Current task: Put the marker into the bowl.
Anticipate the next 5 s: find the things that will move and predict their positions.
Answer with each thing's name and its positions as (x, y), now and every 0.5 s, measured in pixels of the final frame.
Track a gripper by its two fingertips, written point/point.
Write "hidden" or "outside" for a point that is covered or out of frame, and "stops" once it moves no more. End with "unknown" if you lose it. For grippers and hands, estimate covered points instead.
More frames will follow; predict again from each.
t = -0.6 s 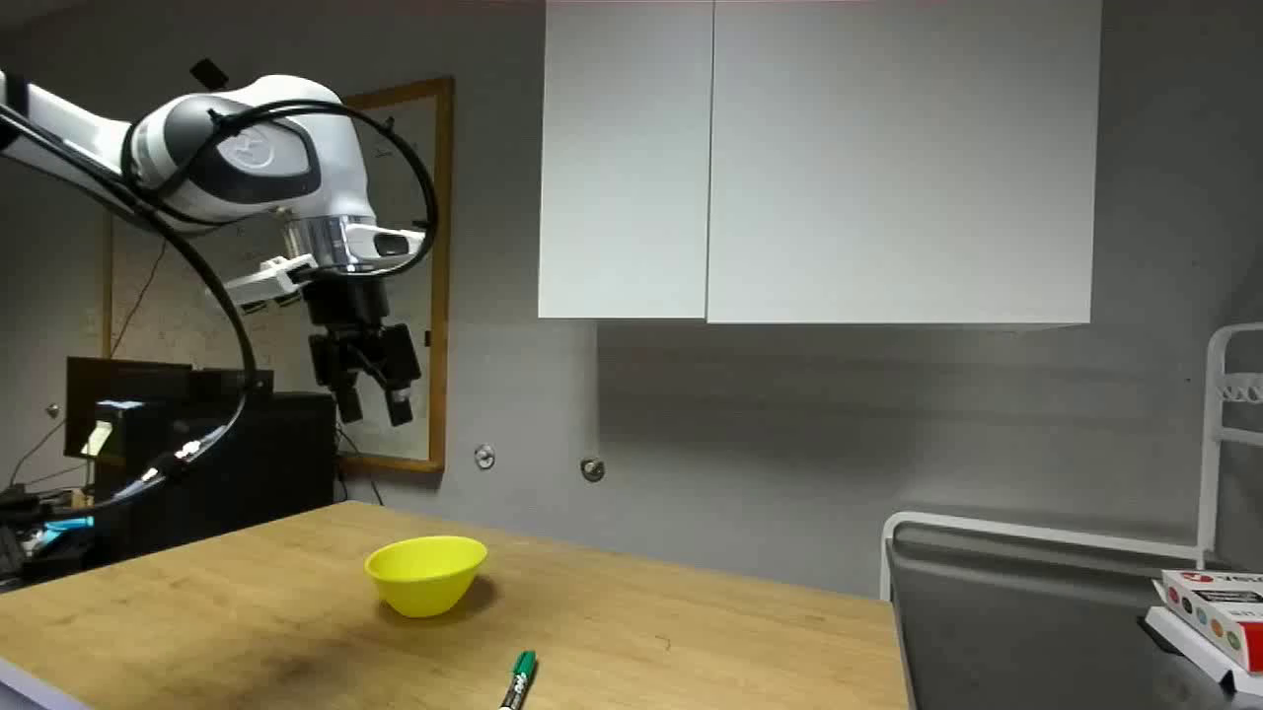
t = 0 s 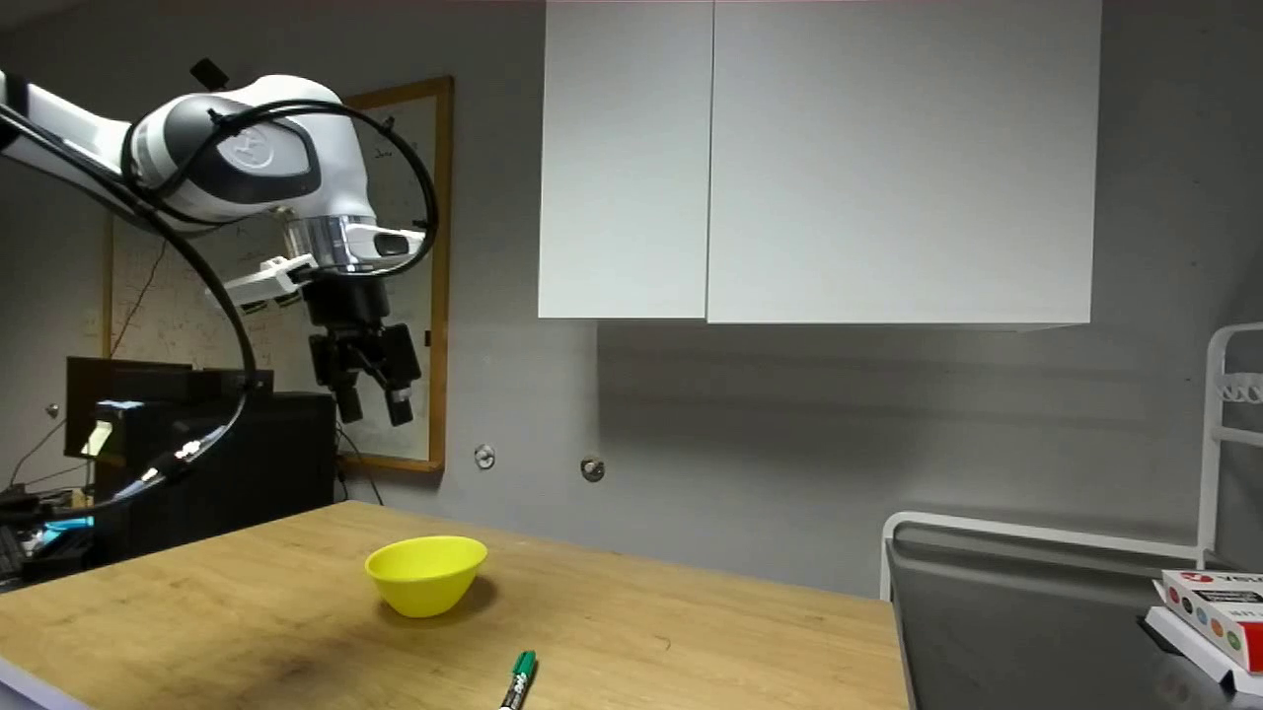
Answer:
green-capped marker: (517, 684) (517, 684) (517, 684) (517, 684) (517, 684) (517, 684) (517, 684) (517, 684) (517, 684) (520, 684) (527, 639)
gripper: (403, 423)/(356, 421) (402, 425)/(355, 423) (419, 450)/(371, 446) (463, 510)/(407, 499) (522, 565)/(458, 554) (571, 618)/(506, 602) (562, 651)/(498, 628) (571, 676)/(503, 653) (561, 695)/(491, 672) (554, 699)/(507, 686) (540, 695)/(522, 691)

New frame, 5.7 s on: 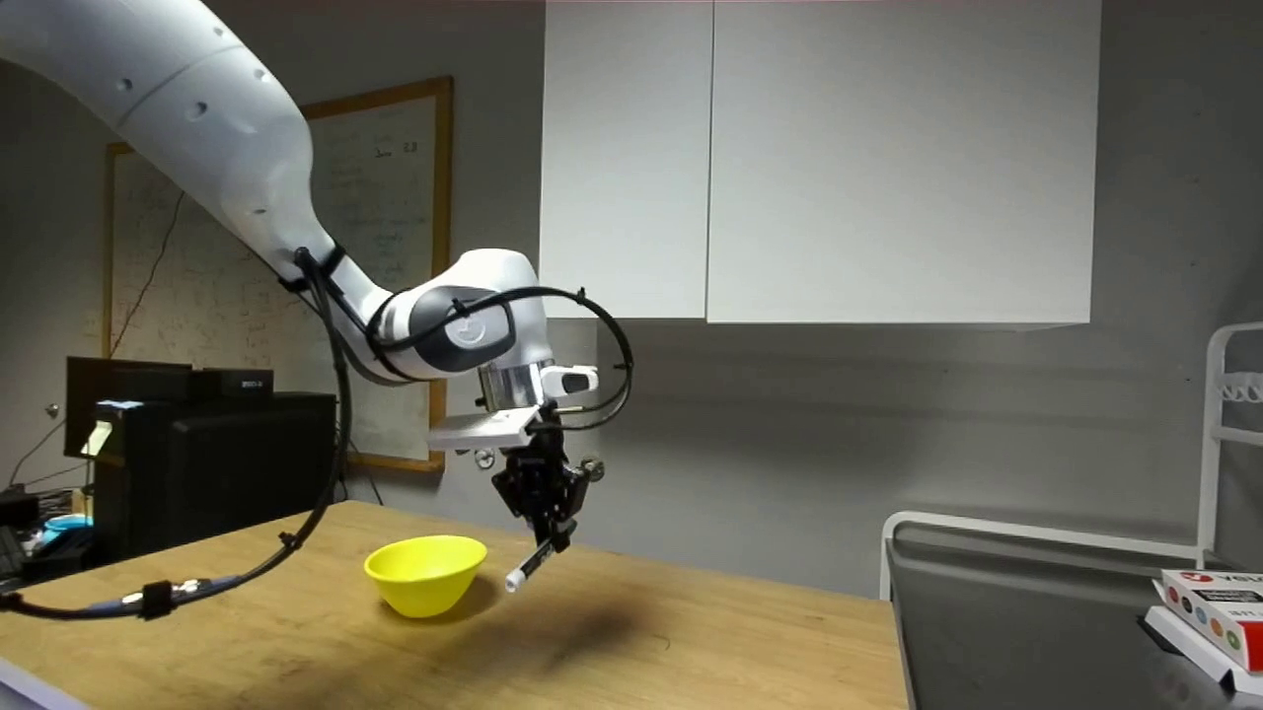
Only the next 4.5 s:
green-capped marker: (539, 556) (520, 460) (476, 436) (462, 465) (453, 500) (449, 531) (461, 542) (463, 558) (451, 573) (450, 574)
gripper: (562, 550)/(548, 549) (540, 453)/(531, 451) (493, 426)/(487, 425) (461, 445)/(455, 444) (455, 495)/(449, 494) (465, 523)/(458, 522) (479, 535)/(472, 534) (489, 544)/(476, 540) (497, 537)/(473, 531) (507, 504)/(484, 499)

